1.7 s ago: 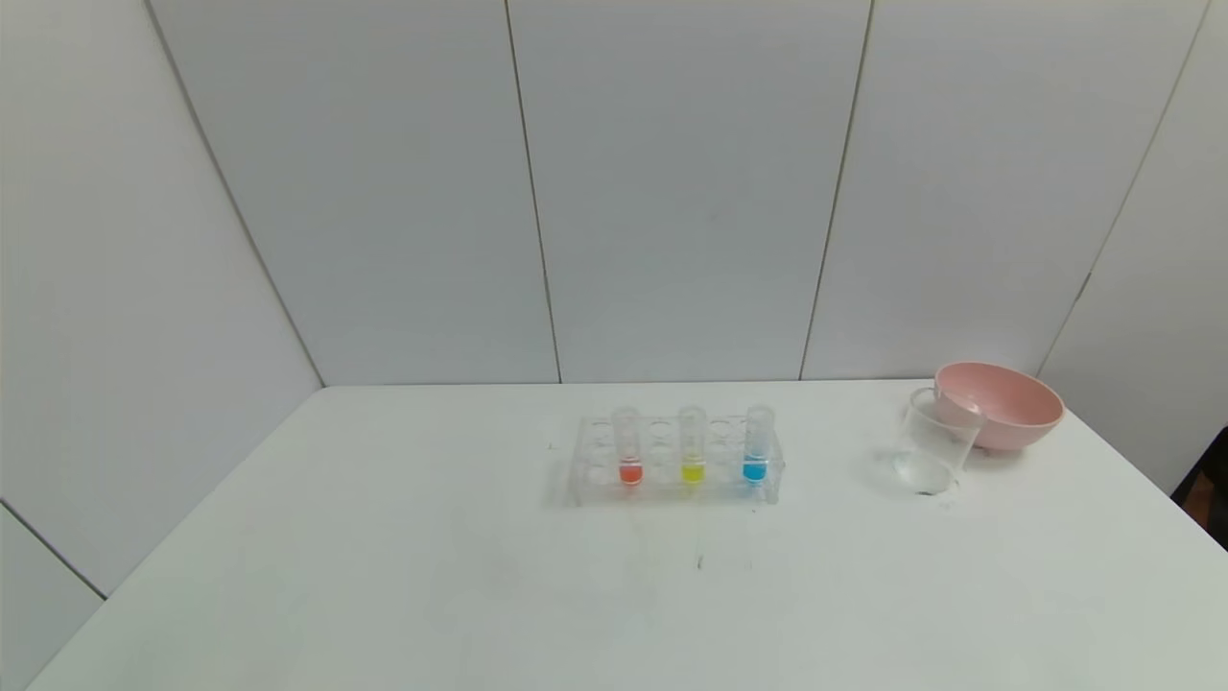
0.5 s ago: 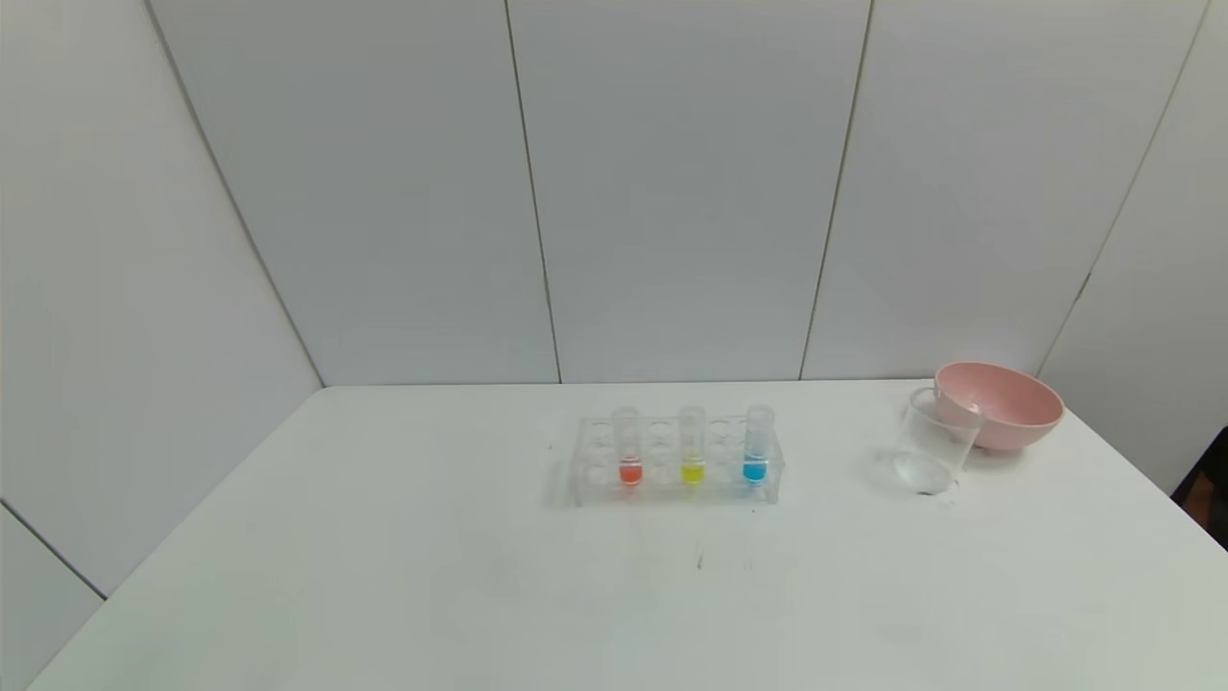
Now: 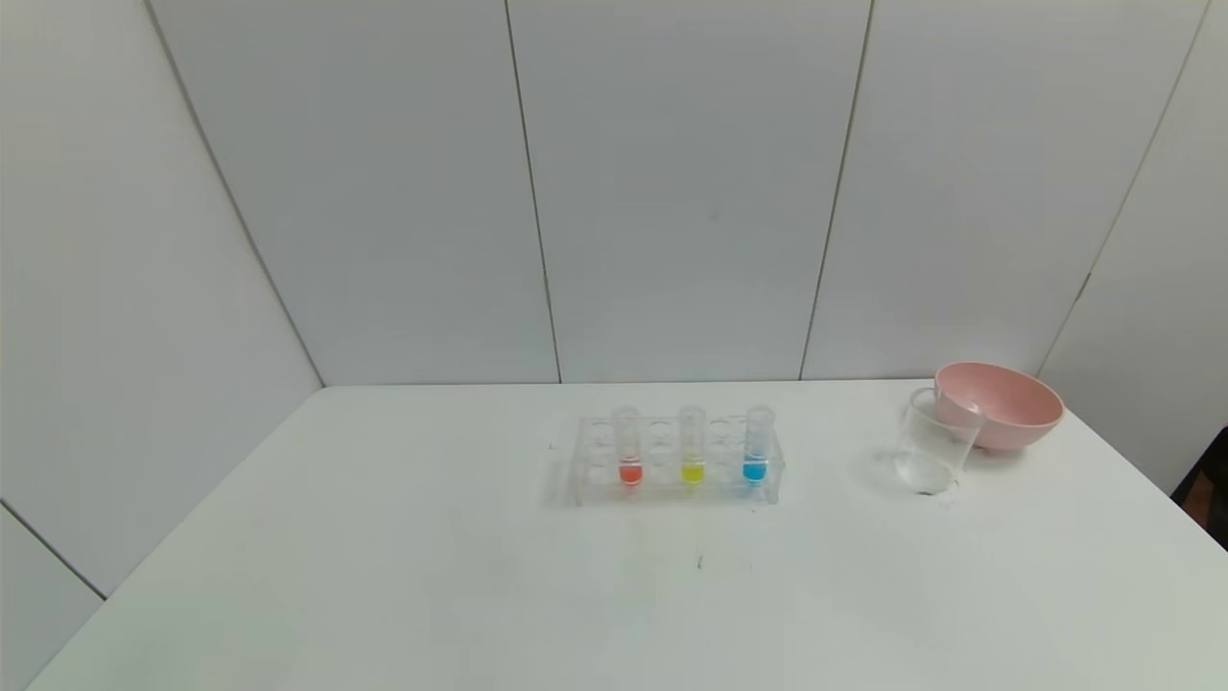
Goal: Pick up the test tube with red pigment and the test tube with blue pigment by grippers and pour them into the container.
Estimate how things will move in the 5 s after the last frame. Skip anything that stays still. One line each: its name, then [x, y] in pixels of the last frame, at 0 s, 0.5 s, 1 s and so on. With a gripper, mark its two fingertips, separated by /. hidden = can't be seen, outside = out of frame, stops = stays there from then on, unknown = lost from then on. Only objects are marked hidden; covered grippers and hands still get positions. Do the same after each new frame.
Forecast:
robot's right gripper: outside [1054, 426]/[1167, 417] [902, 494]/[1001, 481] [751, 524]/[853, 501] [641, 537]/[741, 502] [579, 509]/[674, 476] [584, 467]/[669, 442] [586, 446]/[666, 425] [586, 444]/[661, 424] [614, 435]/[639, 429] [615, 428]/[636, 423]

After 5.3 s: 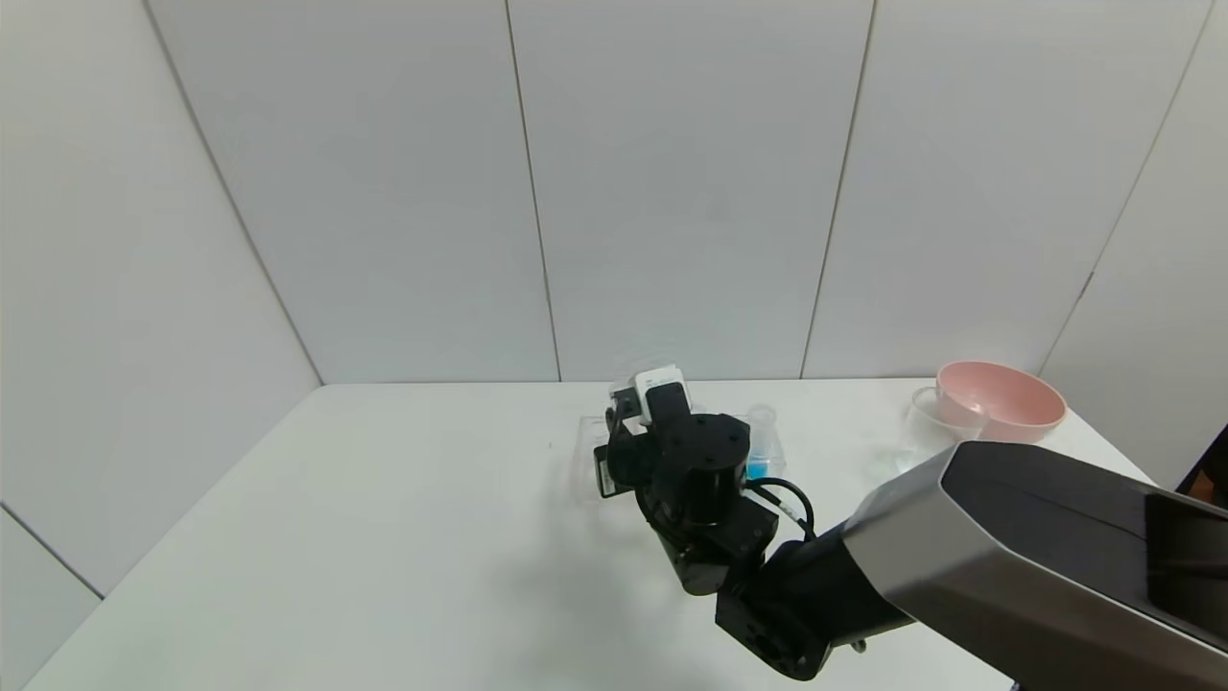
test tube with red pigment: [627, 424] [625, 414] [637, 441] [731, 464] [877, 461] [1003, 444] [1055, 407] [1060, 390] [1053, 390] [1033, 390] [1029, 388]
robot's right gripper: [613, 411]/[635, 406] [612, 391]/[635, 386] [622, 419]/[645, 411] [720, 464]/[739, 450] [885, 448]/[900, 436] [1022, 437]/[1035, 424] [1064, 379]/[1078, 369] [1052, 368]/[1062, 357] [1048, 374]/[1054, 360] [1018, 385]/[1022, 369] [1013, 384]/[1016, 366]

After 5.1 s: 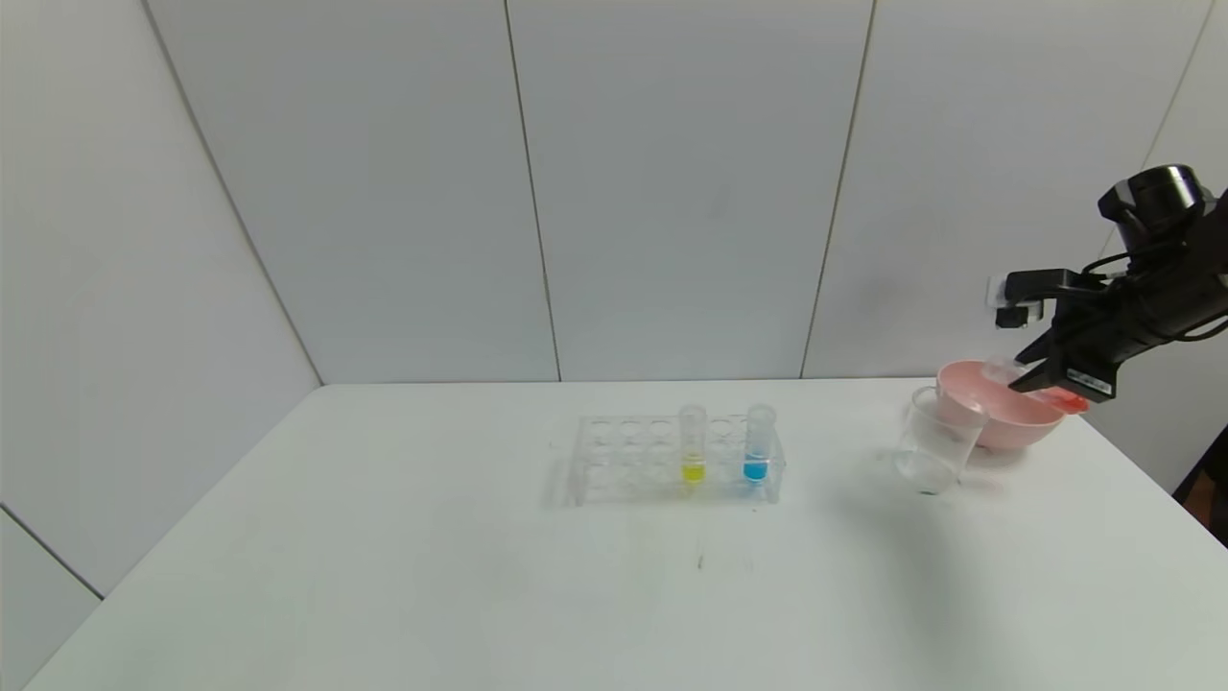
test tube with red pigment: [1034, 388] [1032, 379] [1032, 370] [1037, 366] [1034, 365] [1028, 365] [1018, 369] [1002, 376] [948, 370] [953, 333] [979, 325]
robot's right gripper: [1015, 384]/[1017, 365] [1013, 380]/[1014, 360] [1015, 377]/[1013, 356] [1026, 379]/[1023, 357] [1032, 378]/[1027, 356] [1024, 378]/[1018, 357] [1017, 380]/[1010, 358] [991, 383]/[986, 361] [931, 358]/[936, 342] [945, 306]/[956, 299] [964, 260]/[982, 257]

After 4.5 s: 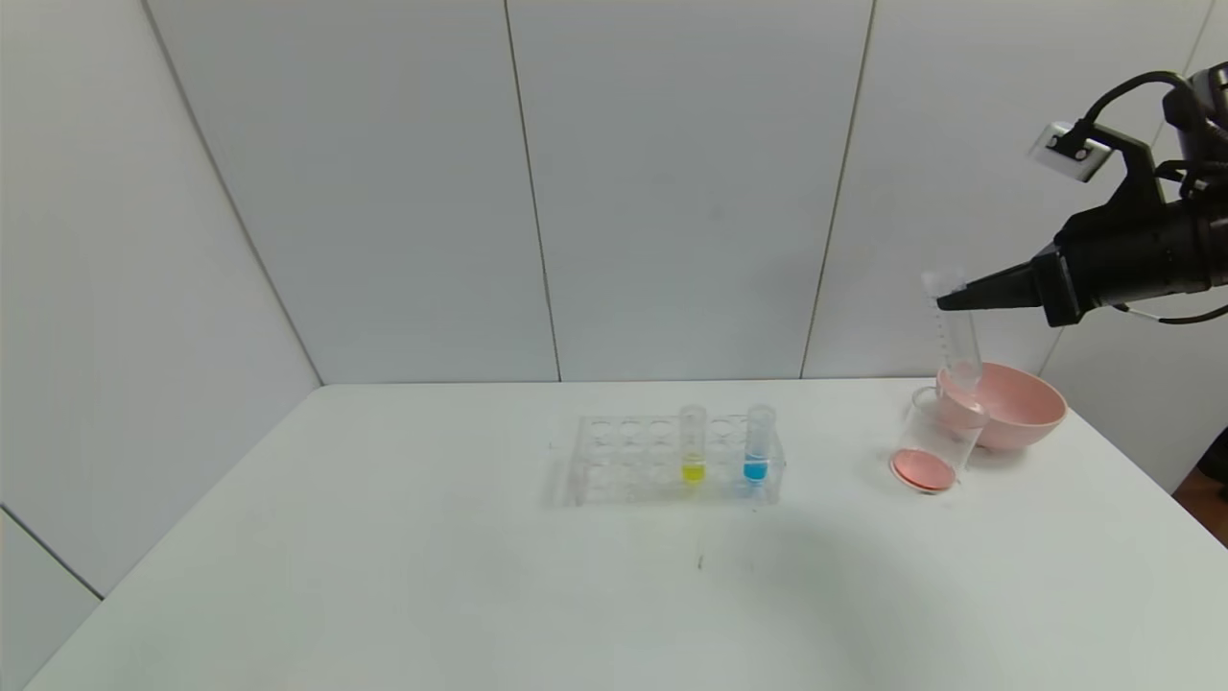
test tube with red pigment: [954, 330] [980, 325] [1004, 322] [1010, 331] [1015, 340] [1015, 351] [1005, 367] [996, 399] hidden hidden hidden
robot's right gripper: [945, 303]/[956, 296] [968, 264]/[986, 261] [1012, 294]/[1032, 293] [1004, 316]/[1023, 315] [1020, 324]/[1039, 325] [1020, 331]/[1038, 331] [1008, 341]/[1031, 342] [989, 341]/[1040, 341] [950, 370]/[1015, 367] [906, 387]/[989, 387] [808, 440]/[901, 436]

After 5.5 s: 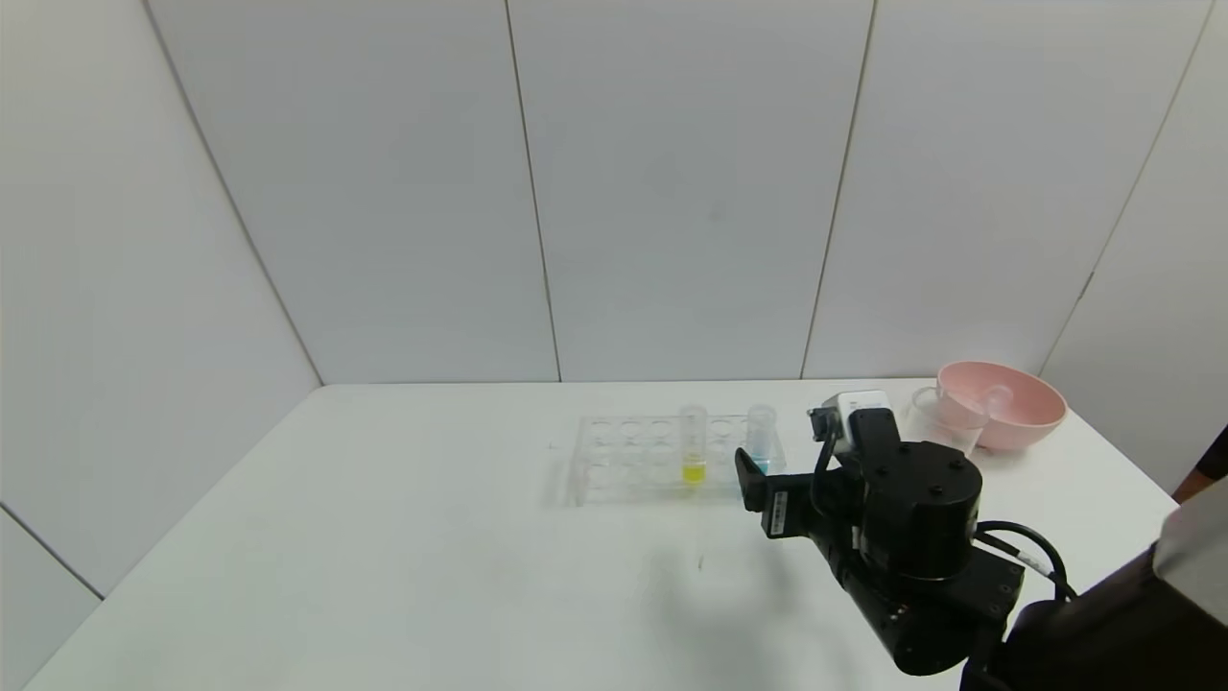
test tube with blue pigment: [758, 445] [758, 445] [758, 445] [758, 445] [759, 445] [760, 445] [767, 413] [784, 388] [809, 396] [893, 403] [996, 408]
robot's right gripper: [745, 452]/[835, 446] [737, 446]/[821, 443] [730, 421]/[809, 418] [727, 418]/[804, 414] [743, 414]/[789, 412] [755, 413]/[778, 412] [765, 382]/[789, 381] [771, 357]/[796, 356] [786, 368]/[810, 365] [881, 395]/[902, 390] [1025, 403]/[1042, 396]

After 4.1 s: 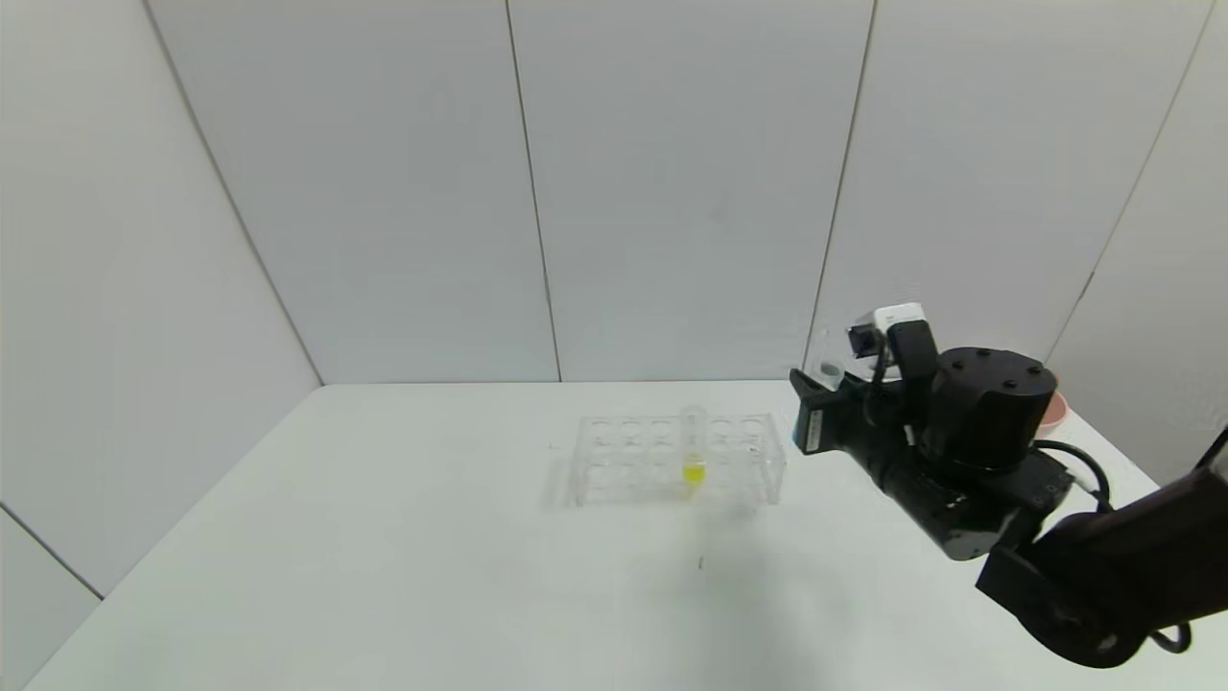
test tube with blue pigment: [817, 399] [920, 404] [1023, 409] [1077, 403] [1040, 380] [1032, 373] [1040, 374] [1047, 371] [1043, 374] stops
robot's right gripper: [803, 372]/[828, 368] [918, 405]/[938, 399] [1049, 400]/[1067, 392] [1056, 380]/[1071, 369] [999, 352]/[1011, 341] [994, 358]/[1004, 345] [1008, 374]/[1015, 357] [1004, 372]/[1008, 352] [994, 383]/[996, 363] stops

